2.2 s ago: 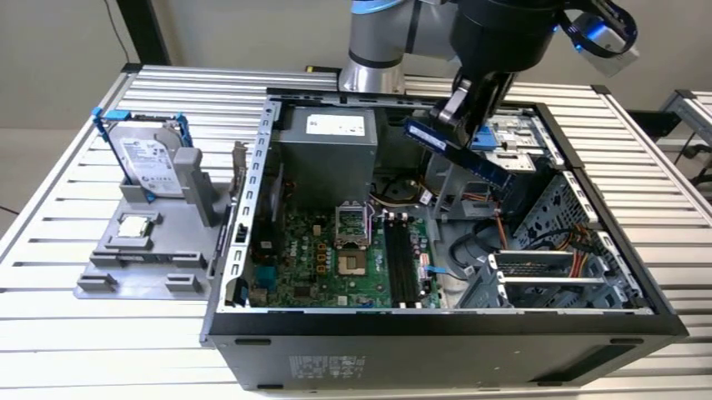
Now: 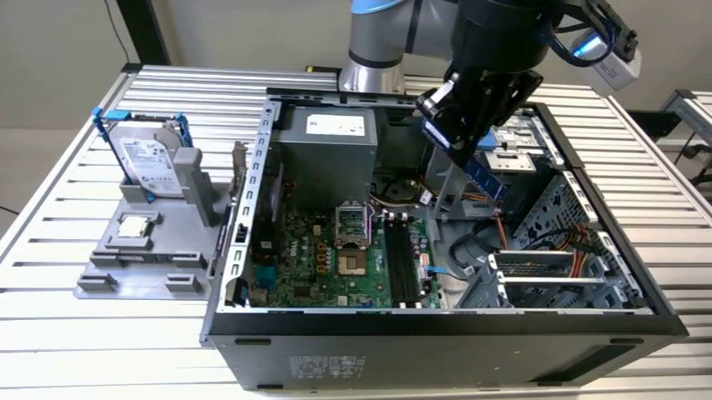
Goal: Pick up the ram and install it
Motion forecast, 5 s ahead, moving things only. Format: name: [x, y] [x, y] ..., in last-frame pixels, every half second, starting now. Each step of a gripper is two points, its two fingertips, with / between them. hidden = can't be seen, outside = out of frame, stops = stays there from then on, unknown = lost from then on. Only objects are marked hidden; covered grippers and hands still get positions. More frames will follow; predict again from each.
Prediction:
blue RAM stick: [462, 160] [462, 161] [463, 162] [462, 163] [461, 165] [460, 165] [458, 166] [457, 167] [457, 168] [456, 170] [455, 175]

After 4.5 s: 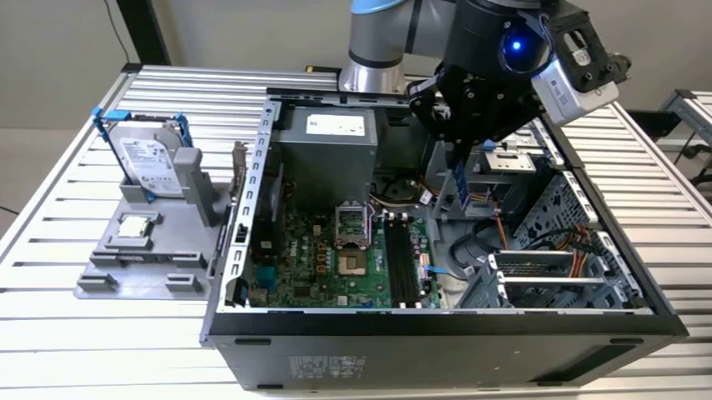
blue RAM stick: [456, 170] [455, 175] [454, 177] [454, 178] [453, 179] [453, 180] [452, 182] [449, 188] [448, 191] [446, 193] [444, 197]
gripper: [455, 162]/[455, 162] [453, 166]/[453, 166] [452, 170]/[452, 170] [452, 170]/[452, 170] [452, 170]/[452, 170] [452, 171]/[452, 171] [451, 173]/[451, 173] [449, 178]/[449, 178] [447, 183]/[447, 183] [446, 184]/[446, 184] [443, 188]/[443, 188]

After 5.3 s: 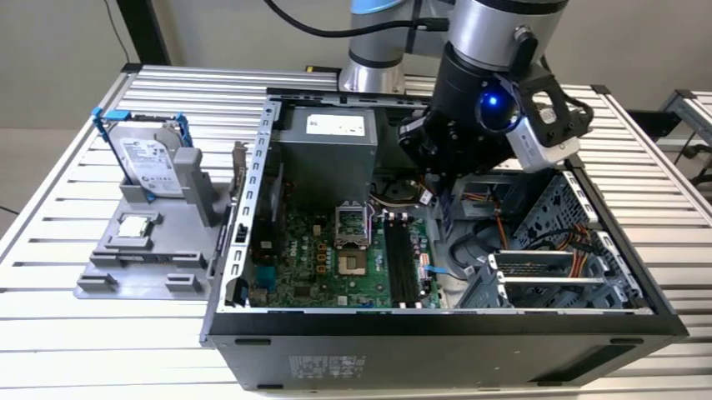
blue RAM stick: [443, 200] [441, 204] [437, 208] [433, 213] [431, 217] [429, 221] [427, 225] [426, 229] [425, 234] [424, 238] [423, 242]
gripper: [441, 191]/[441, 191] [439, 196]/[439, 196] [435, 201]/[435, 201] [432, 206]/[432, 206] [431, 210]/[431, 210] [429, 214]/[429, 214] [427, 219]/[427, 219] [425, 224]/[425, 224] [424, 229]/[424, 229] [423, 234]/[423, 234] [422, 239]/[422, 239]

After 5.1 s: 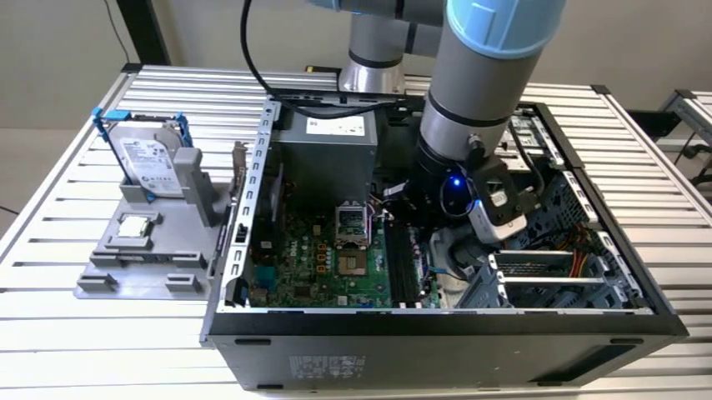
blue RAM stick: [423, 242] [423, 244] [422, 246] [422, 248] [421, 251] [421, 253] stops
gripper: [422, 239]/[422, 239] [422, 240]/[422, 240] [421, 243]/[421, 243] [421, 246]/[421, 246] [420, 250]/[420, 250] [419, 252]/[419, 252] stops

